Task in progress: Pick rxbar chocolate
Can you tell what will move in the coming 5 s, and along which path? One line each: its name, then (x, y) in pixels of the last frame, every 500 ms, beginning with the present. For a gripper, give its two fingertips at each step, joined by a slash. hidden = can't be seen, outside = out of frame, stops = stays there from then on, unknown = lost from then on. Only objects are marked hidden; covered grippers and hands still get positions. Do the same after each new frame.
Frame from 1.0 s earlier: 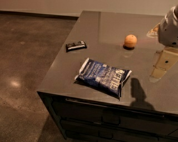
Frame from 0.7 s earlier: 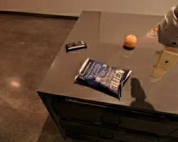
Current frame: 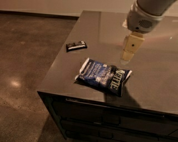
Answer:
robot gripper: (124, 63)/(123, 25) (113, 50)/(110, 18) (104, 43)/(98, 15) (98, 44)/(90, 18) (93, 46)/(84, 22) (90, 48)/(81, 26) (87, 51)/(78, 30) (84, 53)/(76, 34) (82, 55)/(76, 38) (80, 54)/(77, 41) (79, 53)/(77, 43)

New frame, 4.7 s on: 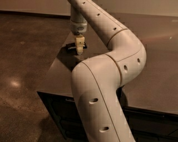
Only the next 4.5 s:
black chocolate rxbar: (76, 46) (77, 48) (77, 49) (77, 49) (77, 49) (77, 49) (78, 48) (78, 48) (79, 43) (83, 31)
robot gripper: (80, 54)/(77, 42) (79, 53)/(77, 44) (79, 52)/(77, 45) (79, 52)/(77, 45) (79, 52)/(77, 45) (79, 52)/(77, 45) (79, 51)/(77, 45) (79, 51)/(78, 45) (81, 45)/(80, 39) (85, 35)/(83, 29)

